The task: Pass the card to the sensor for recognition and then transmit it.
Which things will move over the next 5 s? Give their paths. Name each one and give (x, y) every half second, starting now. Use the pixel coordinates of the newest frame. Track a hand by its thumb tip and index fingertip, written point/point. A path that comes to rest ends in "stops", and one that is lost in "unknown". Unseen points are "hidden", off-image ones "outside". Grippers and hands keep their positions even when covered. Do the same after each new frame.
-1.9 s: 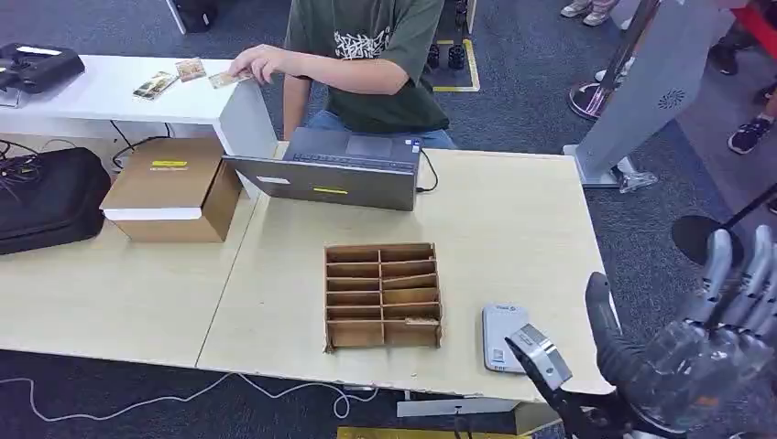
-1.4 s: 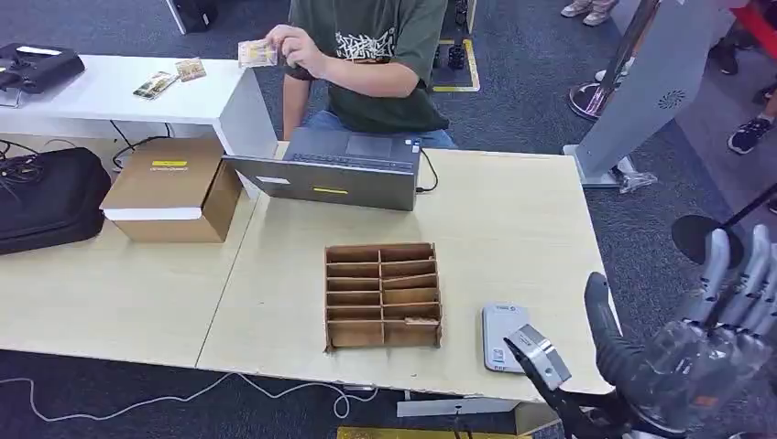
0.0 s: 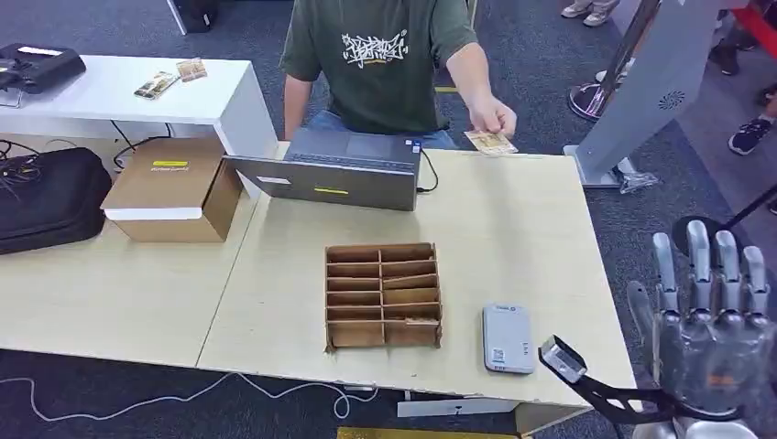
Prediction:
printed beige card: (490, 142) (480, 151) (470, 160) (462, 167) (463, 166) (464, 164) (465, 161) (471, 169) (483, 169) (504, 219) (527, 240)
right robot hand: (635, 284)/(660, 235) (570, 245)/(587, 192) (506, 207)/(514, 149) (454, 175)/(455, 116) (455, 172)/(455, 126) (456, 168)/(457, 135) (460, 163)/(462, 143) (467, 167)/(474, 154) (482, 167)/(488, 156) (510, 219)/(511, 206) (537, 240)/(537, 227)
human hand: (494, 130)/(505, 136) (483, 138)/(494, 143) (472, 146)/(483, 151) (464, 153)/(475, 156) (464, 151)/(476, 154) (464, 149)/(477, 151) (464, 145)/(479, 148) (439, 129)/(442, 137) (437, 161)/(443, 171) (432, 160)/(435, 172) (431, 160)/(433, 172)

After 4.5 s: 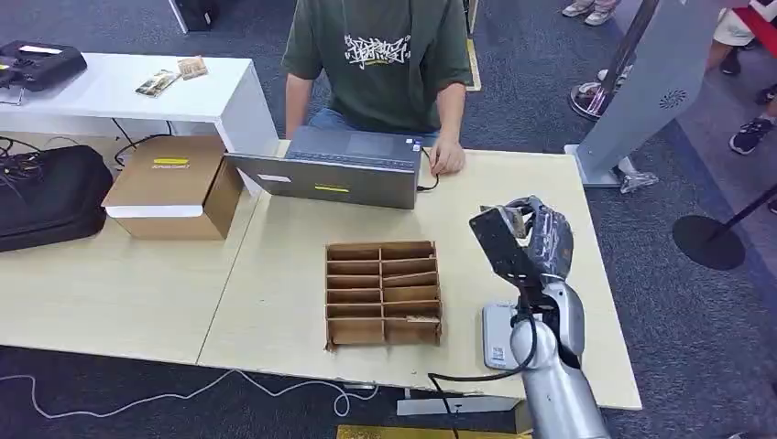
printed beige card: (504, 219) (527, 240) (540, 260) (556, 288) (560, 305) (544, 319) (524, 333) (526, 331) (543, 318) (560, 305) (605, 276)
grey card reader: (507, 337) (507, 337) (507, 337) (507, 337) (507, 337) (503, 340) (498, 343) stops
right robot hand: (510, 219)/(511, 206) (537, 240)/(537, 227) (551, 259)/(552, 247) (568, 287)/(571, 275) (572, 305)/(575, 293) (556, 316)/(560, 307) (536, 327)/(542, 322) (539, 325)/(544, 320) (556, 315)/(561, 307) (573, 305)/(577, 295) (608, 276)/(617, 266)

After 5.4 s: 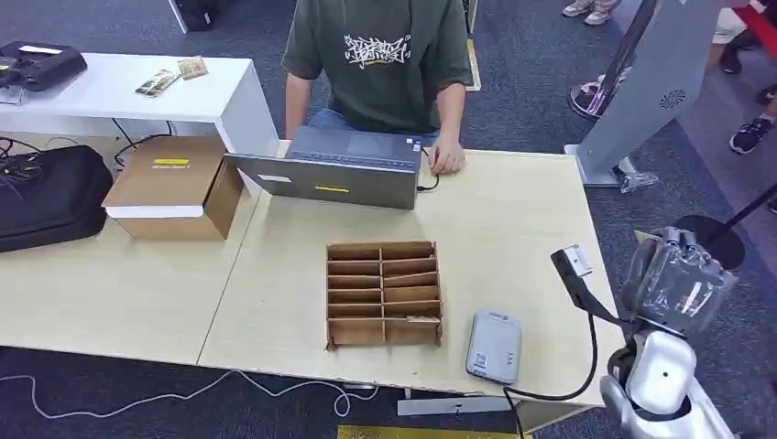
printed beige card: (657, 244) (642, 206) hidden hidden (456, 124) (442, 114) (410, 104) (301, 84) (230, 73) stops
right robot hand: (646, 243)/(660, 234) (635, 207)/(652, 199) (570, 176)/(583, 164) (494, 147)/(500, 134) (450, 132)/(449, 117) (440, 126)/(435, 107) (439, 133)/(429, 83) (443, 137)/(432, 75) (454, 142)/(451, 76) (473, 151)/(482, 80) (513, 173)/(538, 106)
human hand: (431, 160)/(435, 172) (432, 160)/(435, 172) (461, 150)/(465, 161) (493, 136)/(499, 145) (452, 119)/(461, 128) (440, 108)/(449, 117) (415, 96)/(411, 112) (313, 78)/(309, 91) (260, 68)/(261, 80) (340, 102)/(344, 117) (425, 152)/(431, 164)

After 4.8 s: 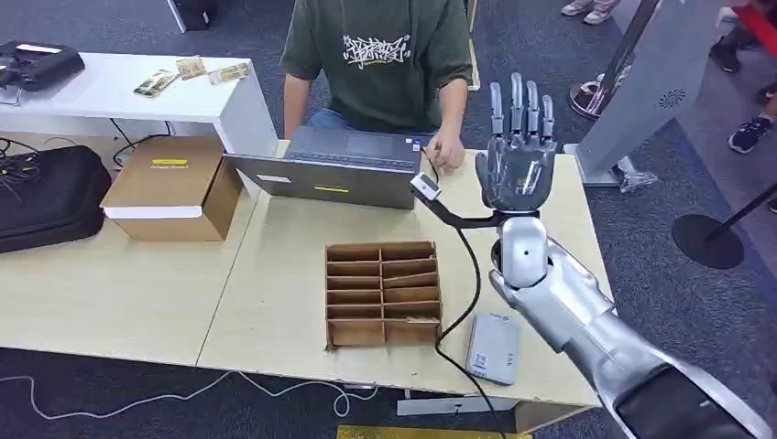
right robot hand: (481, 154)/(494, 84) (562, 203)/(605, 141) (597, 308)/(600, 261) (613, 336)/(655, 274) (556, 302)/(613, 237) (470, 331)/(493, 259) (410, 353)/(410, 279) (402, 343)/(402, 268) (409, 347)/(404, 274) (414, 347)/(404, 280) (425, 349)/(412, 285)
human hand: (427, 149)/(435, 163) (421, 156)/(426, 166) (416, 161)/(421, 169) stops

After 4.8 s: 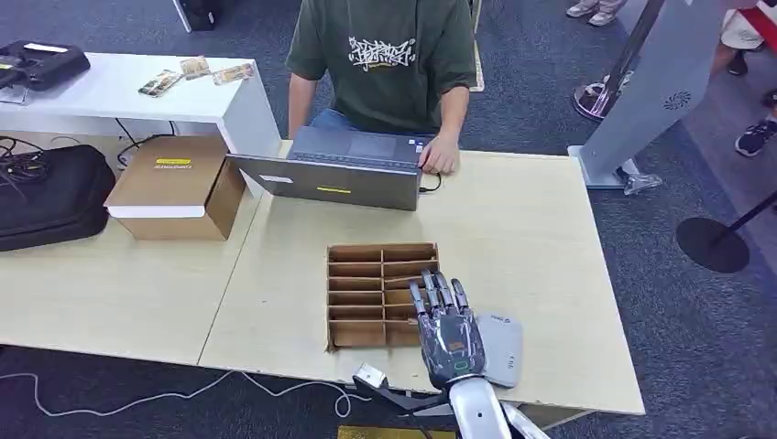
right robot hand: (425, 348)/(413, 284) (426, 349)/(412, 286) (418, 352)/(398, 291) (421, 348)/(402, 290) (425, 344)/(407, 286) (425, 339)/(408, 280) (421, 341)/(402, 284) (419, 338)/(403, 295) (420, 331)/(409, 308) (419, 324)/(410, 304) (438, 287)/(436, 271)

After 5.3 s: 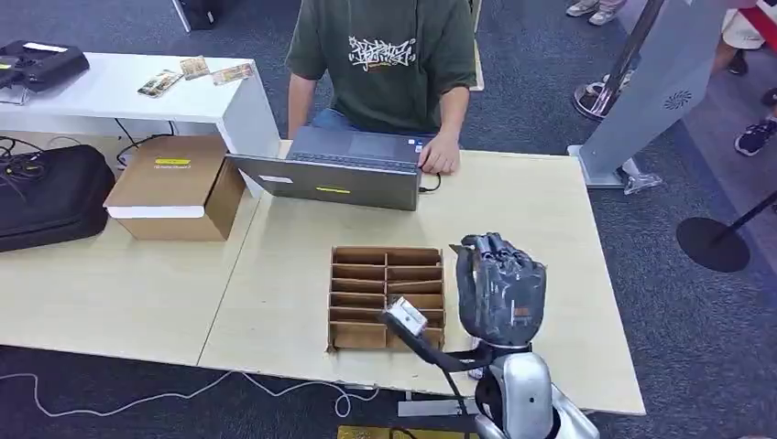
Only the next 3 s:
tan ticket card: (474, 257) (532, 235) (490, 149) hidden hidden hidden (328, 67)
right robot hand: (464, 250)/(470, 240) (532, 232)/(538, 221) (493, 143)/(505, 136) (447, 101)/(453, 85) (414, 100)/(419, 76) (399, 123)/(409, 71) (391, 142)/(408, 62)
human hand: (420, 163)/(425, 170) (425, 158)/(431, 166) (455, 136)/(467, 143) (446, 102)/(454, 112) (430, 85)/(435, 96) (393, 80)/(391, 90) (345, 73)/(339, 79)

